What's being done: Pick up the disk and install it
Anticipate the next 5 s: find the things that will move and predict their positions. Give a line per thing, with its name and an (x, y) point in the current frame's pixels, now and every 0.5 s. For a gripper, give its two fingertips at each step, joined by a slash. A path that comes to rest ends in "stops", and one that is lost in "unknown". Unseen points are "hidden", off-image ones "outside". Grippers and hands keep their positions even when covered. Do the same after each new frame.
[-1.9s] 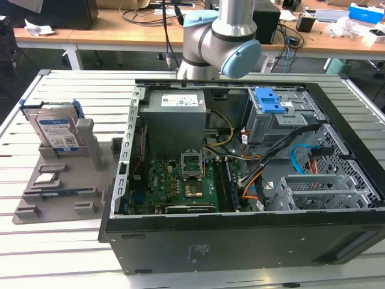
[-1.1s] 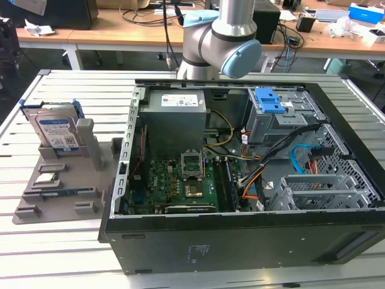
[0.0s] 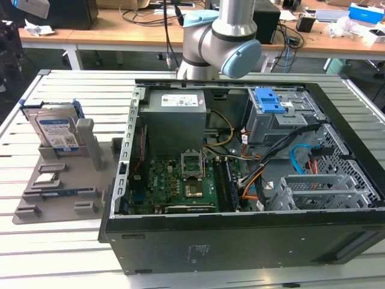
black robot gripper: (2, 91)/(9, 78) (8, 97)/(15, 84) (14, 103)/(22, 90) (18, 107)/(25, 93) (19, 108)/(26, 95) (21, 109)/(28, 96) (24, 109)/(31, 96) (28, 108)/(34, 95) (31, 108)/(37, 95) (35, 108)/(40, 95) (38, 111)/(42, 99)

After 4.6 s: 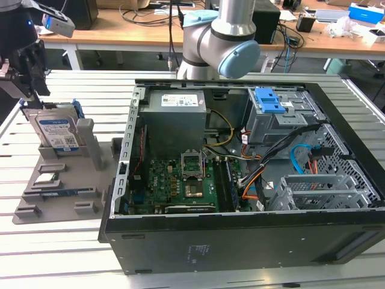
hard disk in blue caddy: (56, 128) (56, 128) (56, 128) (56, 128) (56, 128) (56, 128) (56, 128) (56, 128) (56, 126) (55, 123) (55, 120)
black robot gripper: (35, 108)/(41, 95) (38, 111)/(43, 100) (41, 115)/(45, 105) (43, 119)/(47, 110) (46, 123)/(49, 114) (47, 124)/(49, 116) (47, 124)/(49, 116) (47, 124)/(49, 116) (46, 123)/(49, 115) (45, 120)/(48, 113) (44, 116)/(46, 108)

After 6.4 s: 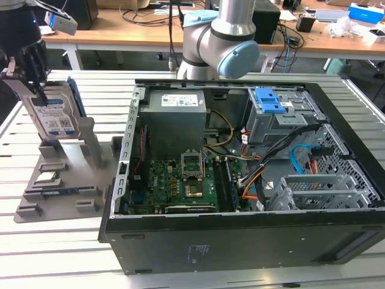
hard disk in blue caddy: (53, 110) (52, 106) (51, 103) (50, 98) (49, 94) (49, 90) (48, 87) (47, 83) (46, 79) (46, 76) (45, 72)
black robot gripper: (40, 105)/(43, 97) (38, 100)/(42, 92) (37, 96)/(40, 88) (36, 92)/(39, 84) (34, 87)/(37, 79) (33, 83)/(36, 75) (32, 78)/(35, 71) (31, 74)/(34, 67) (29, 71)/(32, 63) (28, 67)/(31, 59) (27, 62)/(30, 54)

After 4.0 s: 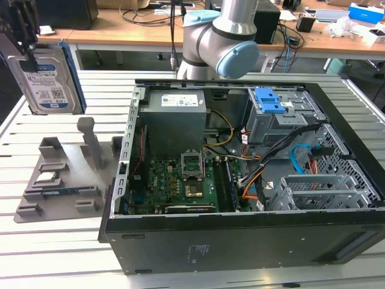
hard disk in blue caddy: (46, 79) (46, 76) (45, 72) (44, 68) (43, 64) (42, 60) (41, 56) (40, 52) (38, 45) (36, 38) (34, 31)
black robot gripper: (29, 71)/(32, 63) (28, 67)/(31, 59) (27, 62)/(30, 54) (25, 58)/(28, 50) (23, 54)/(27, 46) (22, 50)/(25, 42) (20, 45)/(24, 37) (19, 41)/(22, 33) (15, 32)/(19, 25) (12, 24)/(16, 16) (8, 15)/(13, 8)

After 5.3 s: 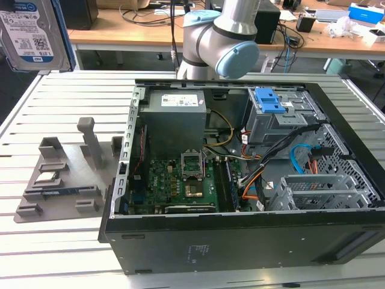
hard disk in blue caddy: (33, 27) (32, 21) (30, 14) (33, 13) (38, 12) (43, 12) (48, 12) (60, 12) (72, 12) (83, 12) (95, 12)

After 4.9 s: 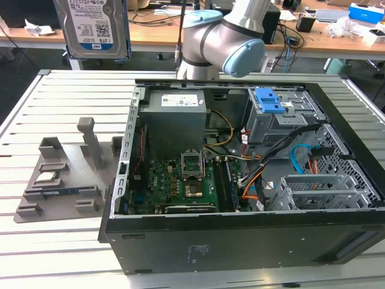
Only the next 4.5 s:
hard disk in blue caddy: (93, 12) (103, 12) (113, 13) (124, 13) (144, 13) (153, 13) (163, 13) (173, 14) (184, 14) (195, 14)

